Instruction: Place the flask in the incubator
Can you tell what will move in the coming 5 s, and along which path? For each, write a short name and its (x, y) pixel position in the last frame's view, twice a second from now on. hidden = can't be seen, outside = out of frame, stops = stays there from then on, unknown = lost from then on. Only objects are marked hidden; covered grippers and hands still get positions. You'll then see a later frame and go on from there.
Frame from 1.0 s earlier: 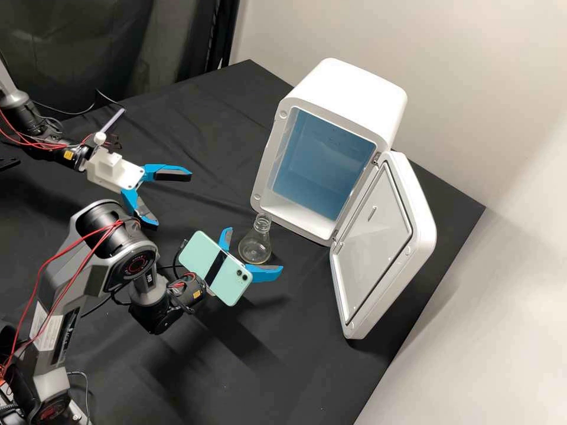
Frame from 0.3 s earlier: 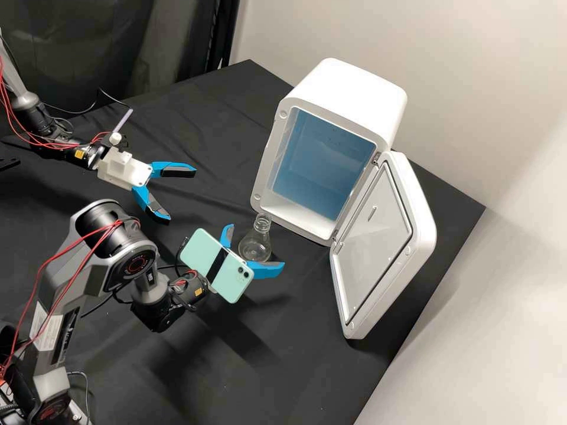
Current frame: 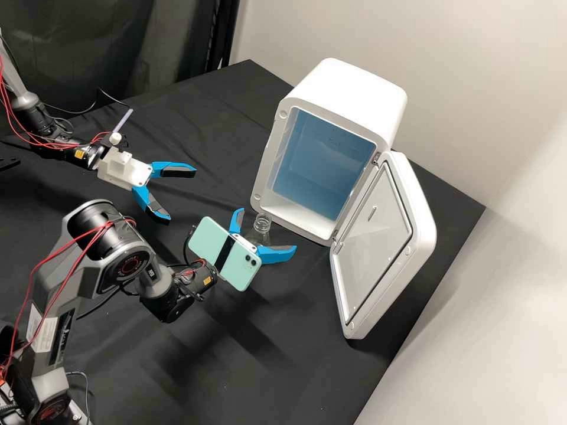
clear glass conical flask: (257, 242) (257, 242) (257, 242) (257, 242) (257, 242) (258, 242) (260, 243) (263, 244) (265, 245) (266, 245) (273, 246)
robot's right gripper: (269, 247) (270, 248) (271, 249) (272, 256) (269, 258) (271, 258) (271, 257) (271, 257) (271, 257) (272, 257) (283, 255)

